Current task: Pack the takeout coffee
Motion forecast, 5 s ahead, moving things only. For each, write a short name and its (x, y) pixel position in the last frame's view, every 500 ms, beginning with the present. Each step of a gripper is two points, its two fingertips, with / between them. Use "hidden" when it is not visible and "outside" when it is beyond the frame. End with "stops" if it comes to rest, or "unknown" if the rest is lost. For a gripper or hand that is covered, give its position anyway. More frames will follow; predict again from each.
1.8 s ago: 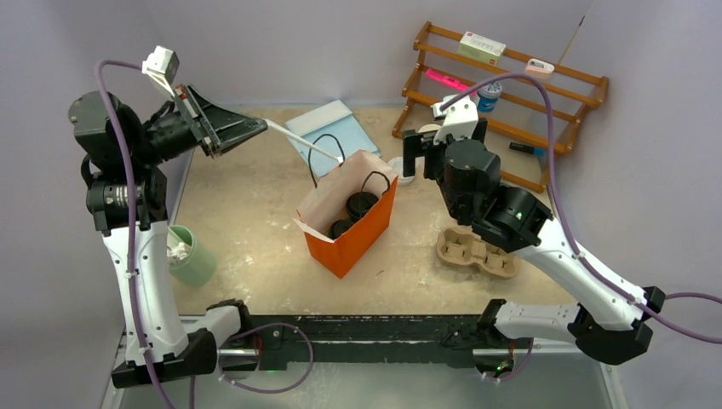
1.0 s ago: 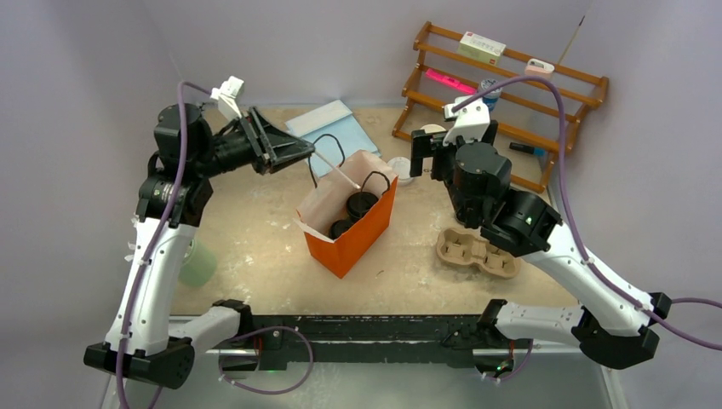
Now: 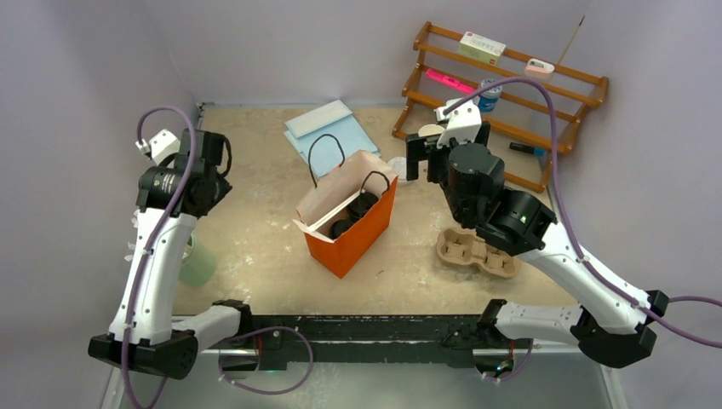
white wrapped straw: hidden hidden hidden hidden hidden hidden (223, 116) (271, 151) (276, 155) (285, 150) (295, 142)
robot's left gripper: (200, 203)/(214, 191) (157, 210)/(167, 202) (150, 209)/(159, 204) (144, 209)/(154, 204) (149, 212)/(151, 211) (131, 168)/(133, 166) (166, 85)/(167, 84) (212, 118)/(214, 118) (226, 126)/(227, 126) (223, 127)/(224, 127) (231, 119)/(232, 119)
robot's right gripper: (412, 145)/(456, 137) (405, 148)/(446, 136) (397, 156)/(437, 143) (397, 156)/(437, 142) (396, 156)/(436, 142) (394, 159)/(433, 145) (406, 147)/(447, 138) (422, 142)/(465, 139) (438, 147)/(480, 149) (432, 151)/(473, 151) (422, 150)/(464, 148)

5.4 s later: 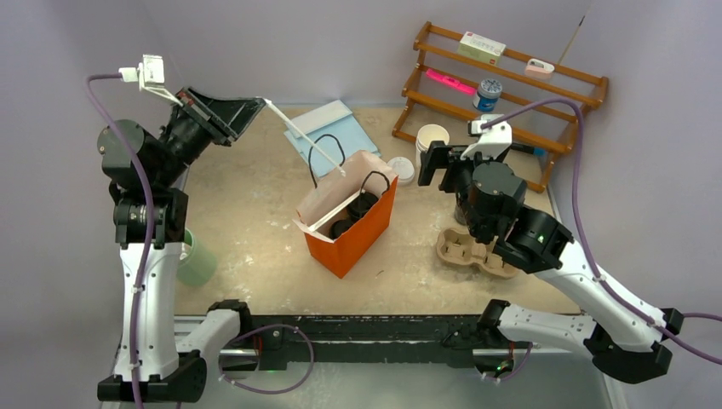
white wrapped straw: (305, 136) (331, 138) (342, 161) (361, 174) (340, 205) stops
open black cup: (468, 206) (468, 206) (468, 206) (468, 206) (468, 206) (468, 206) (468, 206) (468, 206) (460, 200) (445, 191) (434, 184)
robot's left gripper: (260, 97)/(261, 97) (309, 100)/(311, 100) (314, 124)/(315, 124) (346, 142)/(349, 144) (295, 158)/(323, 166) (258, 176)/(287, 171) (243, 187)/(268, 176) (244, 202)/(269, 191) (242, 203)/(270, 195) (239, 198)/(270, 192) (237, 202)/(270, 200)
robot's right gripper: (424, 150)/(466, 148) (424, 150)/(465, 149) (424, 150)/(466, 148) (424, 149)/(466, 147) (424, 154)/(467, 151) (443, 159)/(480, 164) (471, 194)/(496, 206) (484, 207)/(498, 219) (473, 201)/(474, 201) (444, 174)/(466, 189) (460, 181)/(490, 193)

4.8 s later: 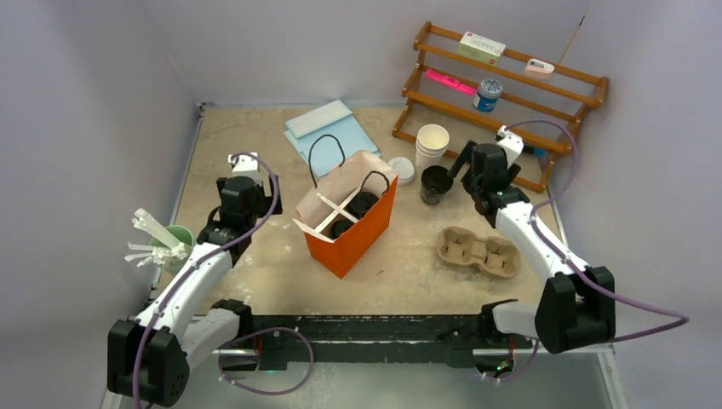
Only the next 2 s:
robot's left gripper: (241, 197)/(274, 195) (224, 213)/(257, 208) (228, 198)/(260, 197) (250, 188)/(281, 193) (246, 188)/(278, 192)
robot's right gripper: (459, 166)/(488, 181) (468, 184)/(498, 194) (452, 193)/(482, 194) (454, 186)/(485, 187) (454, 186)/(485, 187)

